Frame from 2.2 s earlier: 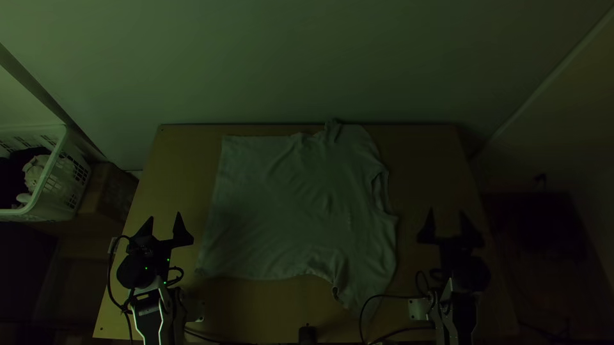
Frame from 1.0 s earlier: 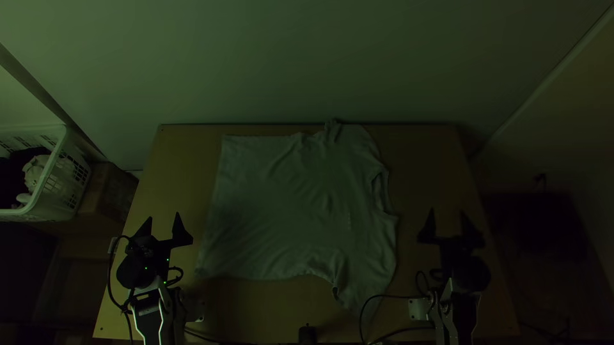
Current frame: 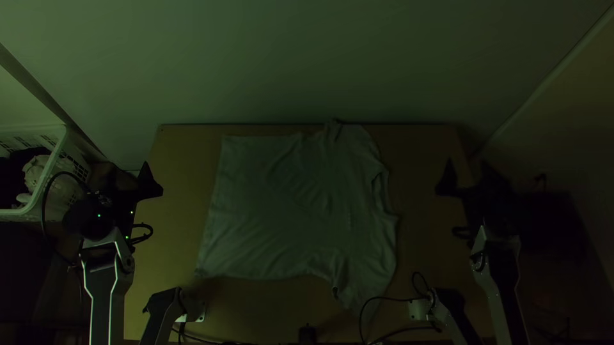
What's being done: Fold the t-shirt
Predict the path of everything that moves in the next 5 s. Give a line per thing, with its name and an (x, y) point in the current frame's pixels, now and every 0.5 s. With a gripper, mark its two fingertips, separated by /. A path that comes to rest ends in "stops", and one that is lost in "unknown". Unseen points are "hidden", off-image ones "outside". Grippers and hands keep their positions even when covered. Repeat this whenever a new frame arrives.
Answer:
robot's left gripper: (117, 168)/(152, 162) (136, 124)/(169, 121) (175, 116)/(202, 115) (196, 128)/(220, 126) (207, 131)/(229, 130) (211, 139)/(233, 140) (215, 139)/(237, 140) (213, 137)/(235, 137) (213, 135)/(235, 135) (212, 133)/(234, 133) (211, 131)/(233, 130)
robot's right gripper: (446, 158)/(481, 160) (435, 115)/(469, 116) (405, 108)/(433, 108) (385, 111)/(410, 112) (375, 113)/(398, 114) (373, 113)/(396, 115) (371, 117)/(393, 120) (358, 129)/(379, 132) (355, 131)/(375, 134) (353, 132)/(374, 134) (367, 121)/(389, 124)

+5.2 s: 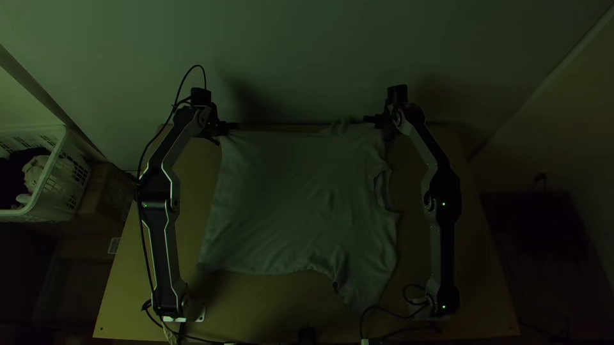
light grey t-shirt: (304, 205) (304, 205) (304, 212) (304, 218) stops
robot's left gripper: (211, 131)/(234, 130) (208, 131)/(231, 129) (203, 142)/(227, 140) (203, 155)/(227, 154) (205, 168)/(229, 167) (203, 168)/(227, 167) (194, 197)/(220, 198) (187, 244)/(213, 248) (181, 254)/(206, 263) (183, 261)/(207, 272) (187, 261)/(209, 272)
robot's right gripper: (368, 120)/(390, 123) (369, 135)/(392, 136) (369, 147)/(393, 146) (373, 167)/(398, 165) (375, 186)/(399, 184) (382, 188)/(408, 187) (393, 204)/(421, 206) (384, 239)/(411, 241) (381, 247)/(407, 249) (380, 249)/(406, 251) (378, 260)/(404, 261)

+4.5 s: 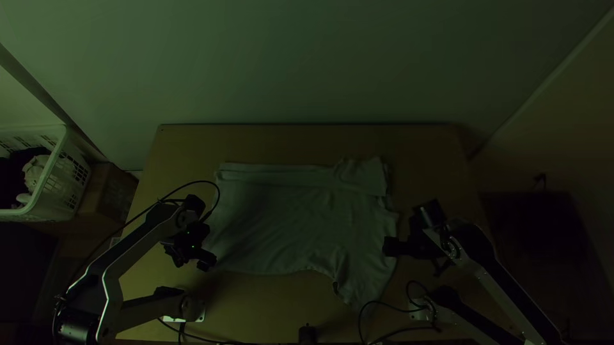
light grey t-shirt: (304, 221) (304, 221) (304, 221) (304, 218) (305, 208) (306, 198) (304, 192) (302, 187) stops
robot's left gripper: (183, 261)/(207, 272) (187, 261)/(209, 272) (188, 260)/(211, 270) (187, 258)/(210, 267) (189, 240)/(213, 246) (185, 209)/(209, 214) (187, 184)/(211, 188) (193, 167)/(217, 169) (198, 163)/(220, 160) (196, 176)/(212, 168) (202, 183)/(216, 175)
robot's right gripper: (380, 249)/(406, 251) (378, 260)/(404, 261) (375, 278)/(402, 275) (368, 276)/(394, 271) (371, 250)/(398, 249) (380, 222)/(406, 224) (379, 188)/(404, 192) (374, 169)/(397, 172) (386, 148)/(409, 153) (399, 123)/(422, 132) (413, 106)/(437, 116)

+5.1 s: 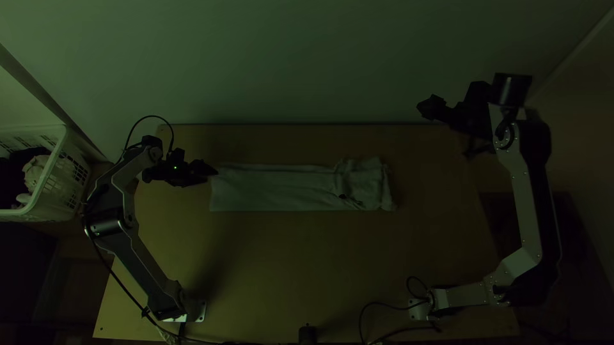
light grey t-shirt: (302, 187) (305, 187) (304, 188) (258, 186) (242, 183) (265, 184) (279, 184) (284, 186) (288, 188) stops
robot's left gripper: (206, 182)/(219, 174) (238, 182)/(253, 177) (237, 190)/(255, 185) (188, 183)/(208, 176) (175, 167)/(201, 166) (220, 160)/(246, 163) (259, 168)/(284, 172) (300, 176)/(323, 173) (303, 172)/(326, 167) (249, 132)/(273, 127) (180, 138)/(206, 132)
robot's right gripper: (414, 103)/(438, 113) (414, 100)/(439, 111) (416, 109)/(441, 119) (412, 126)/(435, 136) (413, 134)/(436, 143) (425, 140)/(449, 150) (428, 153)/(452, 163) (425, 170)/(448, 180) (423, 171)/(447, 180) (432, 151)/(460, 155) (454, 133)/(491, 134)

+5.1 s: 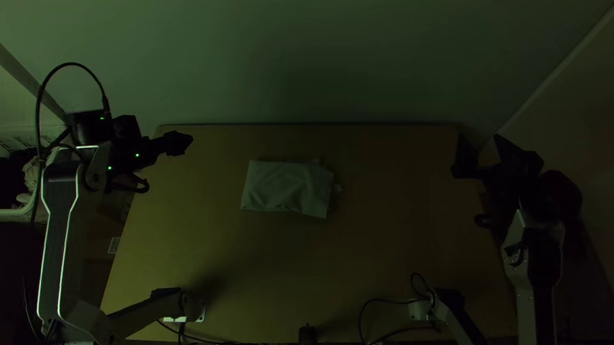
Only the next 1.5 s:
robot's left gripper: (168, 143)/(195, 136) (137, 159)/(165, 151) (132, 186)/(163, 179) (138, 204)/(170, 198)
robot's right gripper: (458, 131)/(496, 131) (478, 146)/(524, 147) (469, 179)/(514, 182) (436, 199)/(472, 199)

